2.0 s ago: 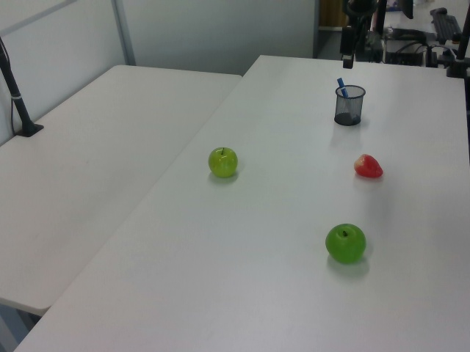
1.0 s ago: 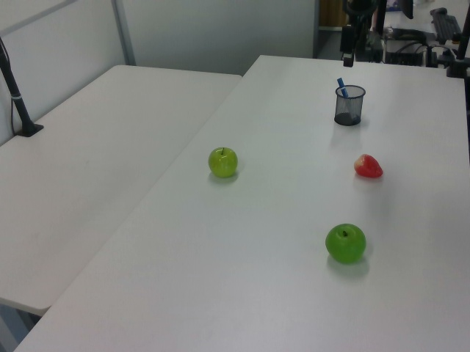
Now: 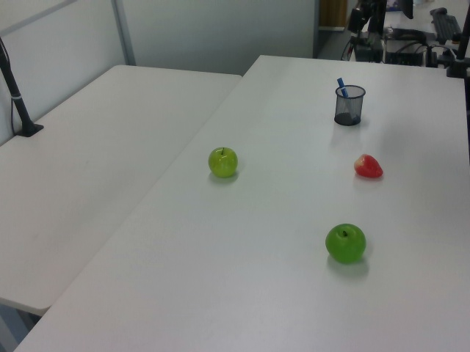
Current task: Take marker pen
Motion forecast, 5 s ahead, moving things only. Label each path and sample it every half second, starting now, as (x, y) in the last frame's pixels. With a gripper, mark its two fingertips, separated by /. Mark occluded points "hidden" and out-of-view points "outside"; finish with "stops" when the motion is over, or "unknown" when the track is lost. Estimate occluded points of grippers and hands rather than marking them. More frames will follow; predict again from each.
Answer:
blue and white marker pen: (347, 99) (347, 99) (347, 99) (347, 99) (347, 100) (350, 99) (350, 99) (350, 94) (349, 74) (348, 58) (332, 68)
gripper: (369, 31)/(353, 43) (358, 42)/(342, 54) (349, 61)/(333, 73) (346, 73)/(332, 85) (342, 80)/(336, 85) (340, 82)/(337, 85) (340, 82)/(337, 85) (339, 78)/(336, 80) (339, 50)/(335, 52) (340, 30)/(337, 32) (322, 44)/(319, 46)

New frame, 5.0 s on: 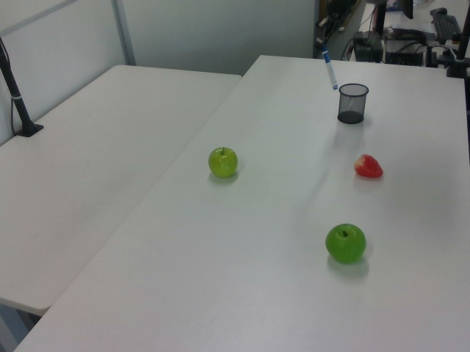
blue and white marker pen: (330, 70) (320, 97) (332, 127) (337, 165) (340, 178) (332, 189) (331, 193) stops
gripper: (320, 46)/(317, 48) (307, 76)/(304, 78) (314, 107)/(311, 110) (316, 149)/(314, 153) (317, 164)/(315, 167) (318, 163)/(315, 169) (320, 154)/(311, 172) (316, 146)/(306, 164) (337, 82)/(325, 97) (370, 48)/(358, 62) (372, 46)/(360, 60)

